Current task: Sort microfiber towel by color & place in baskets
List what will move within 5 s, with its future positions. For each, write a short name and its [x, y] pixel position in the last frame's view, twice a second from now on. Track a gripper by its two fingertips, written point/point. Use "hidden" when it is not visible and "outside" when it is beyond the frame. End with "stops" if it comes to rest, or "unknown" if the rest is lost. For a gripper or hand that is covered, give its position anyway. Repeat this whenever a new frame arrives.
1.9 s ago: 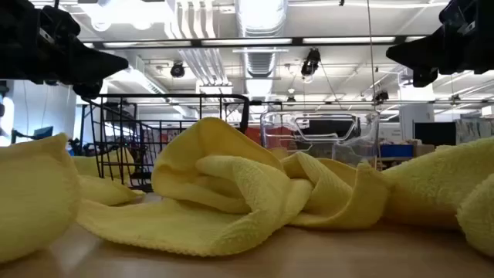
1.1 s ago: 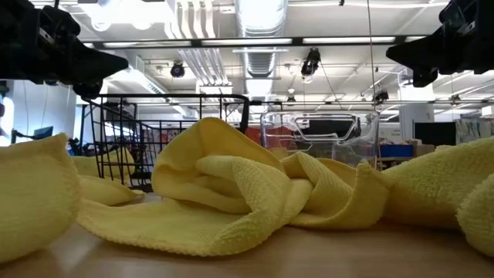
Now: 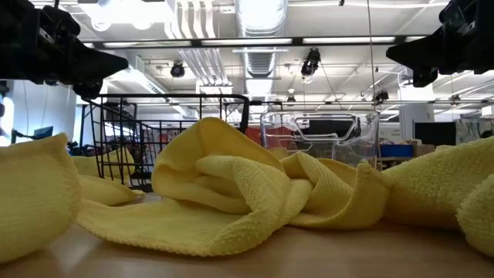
orange microfiber towel: hidden hidden hidden hidden hidden hidden hidden hidden [6, 141] [55, 81] [111, 32]
robot's left gripper: [126, 65]/[126, 65] [121, 24]/[121, 24] outside [85, 63]/[85, 63] [18, 73]/[18, 73] outside outside outside outside [64, 33]/[64, 33] outside
robot's right gripper: [388, 59]/[387, 59] [388, 57]/[387, 58] [389, 26]/[388, 28] [383, 57]/[383, 59] stops

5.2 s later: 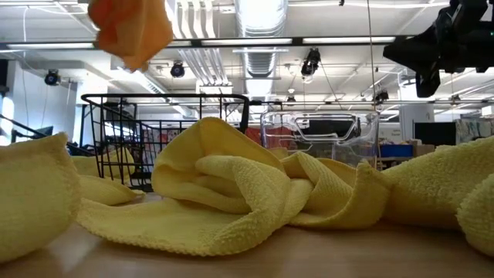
orange microfiber towel: [131, 20] [170, 83] [176, 116] [181, 141] [185, 149] [189, 157] stops
yellow microfiber towel: [452, 190] [452, 190] [452, 190] [452, 190] [452, 190] [452, 190] [452, 190] [452, 190] [452, 190] [452, 190] [447, 175]
robot's left gripper: outside [181, 40]/[181, 40] [185, 76]/[185, 76] [178, 94]/[184, 88] [170, 88]/[175, 76] [158, 53]/[158, 36] [156, 45]/[156, 27] stops
robot's right gripper: [384, 56]/[383, 58] [384, 31]/[383, 33] [368, 32]/[368, 33] [354, 30]/[354, 31] [332, 16]/[332, 17] [364, 62]/[364, 62] [413, 87]/[417, 88] [456, 70]/[458, 82] outside/[480, 113] outside/[472, 183] [486, 205]/[485, 205]

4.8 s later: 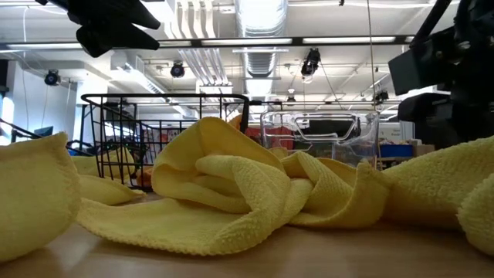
yellow microfiber towel: [452, 190] [440, 151] [361, 47] [302, 57] [300, 111] [301, 133] [305, 147] [307, 151] stops
robot's left gripper: [157, 45]/[158, 28] [157, 42]/[159, 26] outside [146, 1]/outside [142, 15]/[148, 5] [142, 15]/[148, 5] [142, 17]/[148, 7] [141, 24]/[147, 12] [108, 81]/[113, 80] [81, 127]/[85, 127] [84, 150]/[91, 150]
robot's right gripper: outside/[484, 214] [443, 105]/[443, 105] outside [317, 11]/[317, 11] [296, 69]/[296, 69] [289, 97]/[291, 97] [304, 82]/[309, 83] [310, 70]/[314, 72] [315, 85]/[318, 87] [313, 81]/[316, 85] [312, 80]/[316, 85]

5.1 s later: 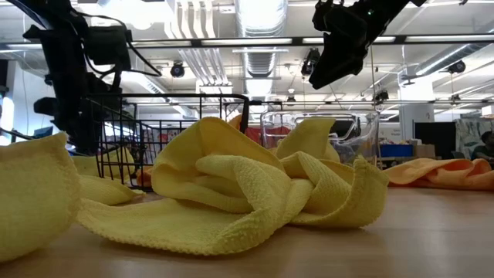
yellow microfiber towel: [100, 168] [100, 168] [100, 168] [100, 162] [128, 124] [168, 68] [207, 63] [221, 67] [230, 74] [264, 86] [299, 97]
black wire basket: [166, 142] [166, 142] [178, 142] stops
robot's left gripper: [83, 150]/[92, 151] [88, 153]/[103, 153] [86, 160]/[99, 162] [94, 158]/[94, 158] [124, 81]/[124, 81] [161, 9]/[161, 9] outside outside outside outside [196, 6]/outside
robot's right gripper: [312, 80]/[316, 85] [312, 80]/[315, 85] [312, 80]/[315, 85] [312, 80]/[315, 85] [307, 75]/[310, 80] [278, 39]/[281, 45] outside/[263, 12] [243, 2]/[248, 22] [241, 2]/[243, 12] outside [309, 59]/[309, 59]

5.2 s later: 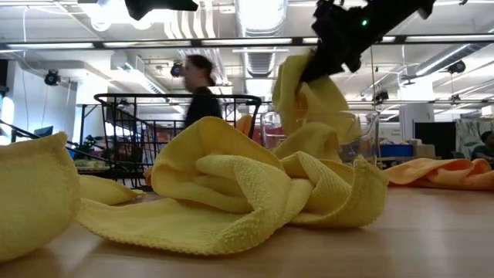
yellow microfiber towel: [313, 102] [303, 131] [303, 131] [303, 130] [303, 135] [303, 142] stops
robot's left gripper: [196, 6]/outside [194, 9]/outside [191, 16]/[196, 3] [189, 19]/[194, 6] [190, 21]/[195, 7] [189, 22]/[194, 8] [165, 27]/[166, 8] [55, 48]/[42, 9] outside outside outside
robot's right gripper: [303, 79]/[303, 79] [292, 122]/[293, 122] [290, 122]/[294, 121] [300, 92]/[308, 94] [279, 101]/[279, 101] [275, 129]/[275, 129] [301, 99]/[301, 99] [315, 58]/[315, 58] [366, 52]/[366, 53] [462, 112]/[462, 112] [460, 117]/[469, 118]

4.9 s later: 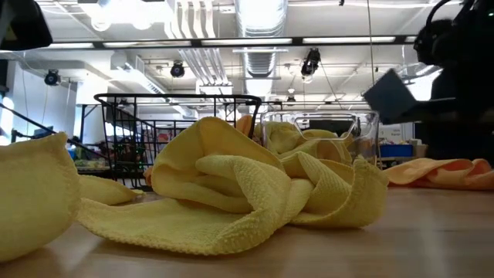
orange microfiber towel: [442, 174] [442, 174] [442, 174] [442, 175] [374, 110] [307, 45] [253, 47] [212, 56] [222, 94] [232, 133] [232, 133]
robot's left gripper: outside [22, 52]/outside [32, 43]/outside [59, 45]/[38, 4] [114, 20]/outside outside outside outside outside outside [199, 17]/[204, 3]
robot's right gripper: [465, 117]/[472, 118] [446, 133]/[462, 132] [445, 167]/[458, 162] [451, 170]/[451, 170] [371, 61]/[371, 61] outside outside outside [244, 70]/[251, 74] [257, 60]/[265, 71] [293, 21]/[295, 36]

